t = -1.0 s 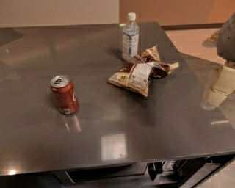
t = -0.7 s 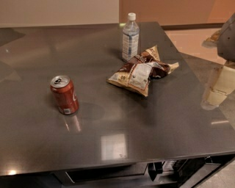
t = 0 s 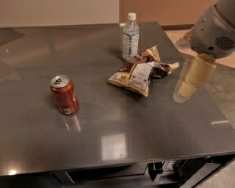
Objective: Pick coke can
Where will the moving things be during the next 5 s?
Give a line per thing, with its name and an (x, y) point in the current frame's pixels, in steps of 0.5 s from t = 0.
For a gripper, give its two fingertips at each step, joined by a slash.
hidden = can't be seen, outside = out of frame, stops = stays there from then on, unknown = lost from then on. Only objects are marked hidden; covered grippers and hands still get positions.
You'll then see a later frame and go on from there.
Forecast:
red Coke can: (65, 95) (65, 95) (65, 95) (65, 95) (65, 95) (65, 95) (65, 95) (65, 95) (65, 95) (65, 93) (67, 90)
robot gripper: (178, 100)/(177, 45) (147, 96)/(147, 41) (121, 99)/(123, 44) (100, 102)/(102, 50) (87, 104)/(91, 54) (79, 105)/(84, 57) (74, 106)/(79, 58) (70, 107)/(74, 60) (66, 106)/(70, 61) (66, 98)/(68, 72) (69, 93)/(69, 74)

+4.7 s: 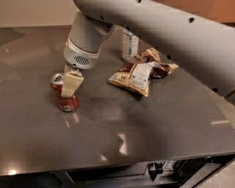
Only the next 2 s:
red Coke can: (65, 93) (68, 89) (71, 86) (74, 81) (75, 72)
robot gripper: (66, 95)/(67, 76) (70, 92)/(70, 73) (75, 88)/(74, 70) (79, 83)/(76, 65) (83, 74)/(78, 56)

